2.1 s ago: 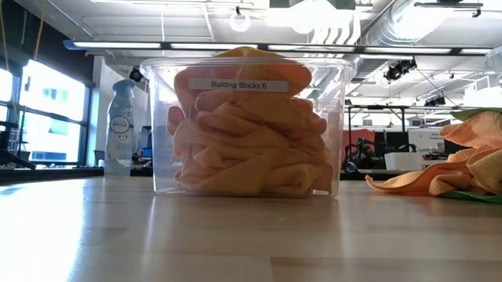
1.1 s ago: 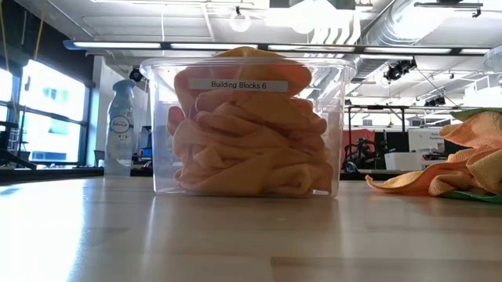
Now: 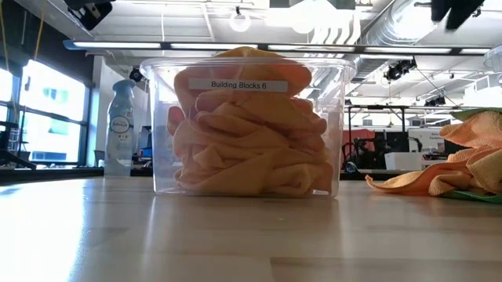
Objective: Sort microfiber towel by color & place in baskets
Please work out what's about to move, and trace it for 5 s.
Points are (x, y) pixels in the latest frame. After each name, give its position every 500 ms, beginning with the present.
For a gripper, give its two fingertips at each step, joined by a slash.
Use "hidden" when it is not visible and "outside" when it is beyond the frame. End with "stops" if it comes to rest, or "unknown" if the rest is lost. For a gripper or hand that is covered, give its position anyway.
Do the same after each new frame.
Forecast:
orange microfiber towel: (463, 161) (463, 161) (463, 161) (464, 164) (450, 149) (400, 111) (333, 78) (292, 71) (270, 67) (269, 68) (258, 62)
green microfiber towel: (480, 171) (480, 171) (480, 171) (480, 172) (478, 178) (473, 182) stops
robot's left gripper: outside outside (141, 20)/(138, 11) (144, 32)/(144, 25) (145, 34)/(146, 27) (147, 35)/(148, 28) (162, 35)/(167, 23) (210, 19)/(219, 9) (254, 19)/(260, 6) (257, 19)/(261, 13) (247, 25)/(247, 25)
robot's right gripper: (435, 24)/(449, 30) (439, 107)/(452, 108) (439, 151)/(451, 150) (448, 192)/(459, 190) (423, 165)/(424, 165) (383, 57)/(383, 57) (333, 10)/(333, 10) (275, 19)/(275, 19) outside outside (278, 12)/(282, 21)

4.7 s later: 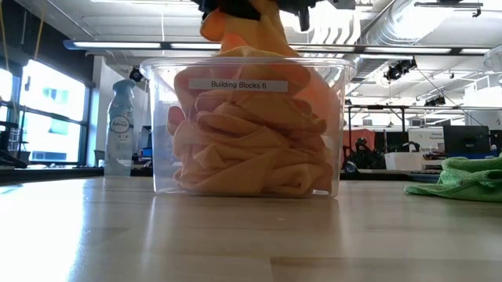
orange microfiber towel: (268, 69) (251, 57) (209, 39) (226, 43) (241, 50) (249, 77) (255, 98) (257, 102) (256, 81) (255, 77) (254, 83)
robot's left gripper: (258, 17)/(259, 17) (238, 16)/(238, 16) outside outside outside (263, 77)/(263, 77) (268, 132)/(268, 132) (264, 129)/(271, 127) (255, 82)/(267, 72) (241, 63)/(248, 54) (237, 56)/(243, 51)
robot's right gripper: outside/(259, 1) (307, 23)/(311, 32) (388, 64)/(390, 65) (400, 60)/(400, 60) (410, 53)/(410, 53) (413, 49)/(413, 49) (418, 49)/(418, 49) (416, 50)/(416, 50) (404, 50)/(404, 50) (315, 31)/(315, 31) (268, 78)/(268, 78)

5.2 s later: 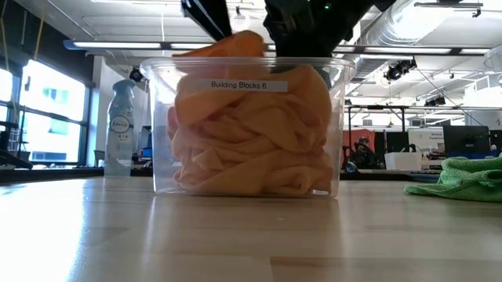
green microfiber towel: (471, 180) (471, 180) (471, 180) (471, 180) (471, 181) (470, 182) (470, 166) (476, 103) (481, 41) hidden hidden
robot's left gripper: (227, 46)/(231, 40) (184, 27)/(187, 13) (160, 29)/(160, 15) (156, 48)/(156, 38) (144, 31)/(140, 20) (119, 45)/(115, 33) (120, 38)/(116, 24) stops
robot's right gripper: (262, 101)/(262, 101) (271, 79)/(271, 79) (323, 40)/(323, 40) (425, 77)/(425, 77) (466, 135)/(482, 134) (475, 192)/outside (457, 155)/(461, 156) (398, 53)/(398, 53) outside outside outside

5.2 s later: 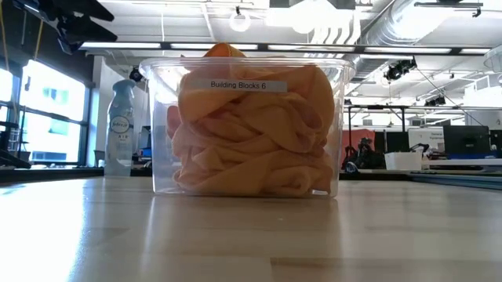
robot's left gripper: (118, 38)/(114, 21) (117, 38)/(115, 20) (117, 39)/(115, 21) (117, 39)/(115, 21) (118, 39)/(115, 21) (120, 39)/(116, 25) (128, 20)/(123, 8) stops
robot's right gripper: outside outside outside outside outside (439, 3)/(439, 3) (417, 11)/(417, 11) (354, 26)/(354, 26) (319, 30)/(319, 30) (368, 52)/(368, 52) (387, 55)/(387, 55)

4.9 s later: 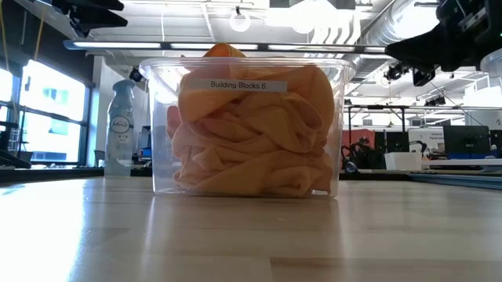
robot's left gripper: (128, 22)/(124, 9) (128, 22)/(125, 9) (128, 23)/(125, 9) (131, 14)/(126, 3) (135, 33)/(126, 23) (120, 61)/(112, 56) (114, 56)/(114, 56) stops
robot's right gripper: (385, 51)/(385, 51) (393, 84)/(393, 84) (395, 91)/(395, 91) stops

